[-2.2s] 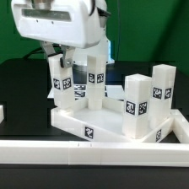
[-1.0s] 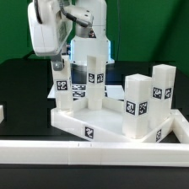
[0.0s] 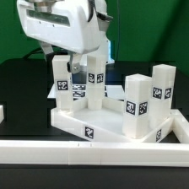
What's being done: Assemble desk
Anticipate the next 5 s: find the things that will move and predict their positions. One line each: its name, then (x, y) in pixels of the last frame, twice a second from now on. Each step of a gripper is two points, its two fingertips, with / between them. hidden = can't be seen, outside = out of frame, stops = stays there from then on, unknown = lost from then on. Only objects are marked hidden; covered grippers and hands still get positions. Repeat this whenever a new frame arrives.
gripper: (53, 63)/(72, 71) (48, 66)/(76, 69) (45, 68)/(79, 68) (54, 68)/(69, 68) (54, 67)/(68, 69) (56, 67)/(65, 71) (57, 67)/(60, 71) (62, 68)/(58, 72) (61, 66)/(57, 76) (56, 67)/(69, 75) (50, 68)/(75, 73)

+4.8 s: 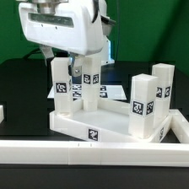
gripper: (52, 68)/(73, 74) (47, 69)/(78, 72) (44, 71)/(78, 71) (53, 71)/(69, 71) (54, 70)/(68, 72) (56, 70)/(65, 73) (59, 71)/(61, 74) (62, 71)/(60, 75) (59, 69)/(63, 77) (55, 70)/(73, 76) (47, 72)/(76, 76)

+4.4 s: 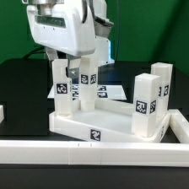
gripper: (56, 70)/(71, 76) (49, 72)/(76, 76) (43, 73)/(77, 74) (51, 74)/(68, 74) (53, 73)/(67, 75) (54, 73)/(64, 76) (58, 73)/(61, 76) (61, 73)/(60, 77) (58, 71)/(64, 80) (52, 72)/(69, 79) (48, 74)/(76, 78)

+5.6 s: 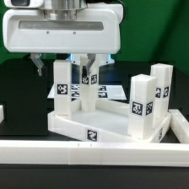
gripper: (47, 75)/(82, 76) (55, 76)/(72, 76) (56, 76)/(71, 77) (57, 76)/(69, 78) (60, 76)/(67, 79) (63, 76)/(65, 80) (61, 72)/(72, 82) (56, 73)/(77, 81) (48, 75)/(79, 79) (43, 77)/(78, 77) (51, 78)/(73, 77)

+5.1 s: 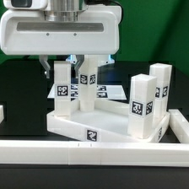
white desk leg: (62, 90) (62, 90) (61, 90) (63, 91) (65, 91) (65, 92) (65, 92) (65, 92) (66, 92) stops
gripper: (52, 78)/(72, 77) (54, 78)/(70, 78) (53, 77)/(66, 79) (56, 77)/(64, 80) (60, 77)/(62, 81) (59, 76)/(70, 85) (54, 77)/(74, 84) (49, 77)/(80, 83) (53, 81)/(87, 83) (56, 82)/(82, 81) (59, 82)/(75, 82)

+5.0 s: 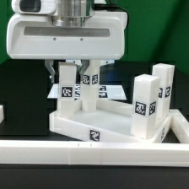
white desk leg: (67, 92) (65, 92) (63, 92) (64, 92) (65, 93) stops
gripper: (59, 82)/(75, 82) (58, 81)/(73, 82) (56, 81)/(69, 83) (58, 81)/(67, 84) (60, 81)/(63, 85) (63, 81)/(62, 85) (63, 80)/(69, 90) (57, 81)/(74, 89) (54, 80)/(84, 86) (49, 82)/(85, 85) (50, 83)/(78, 84)

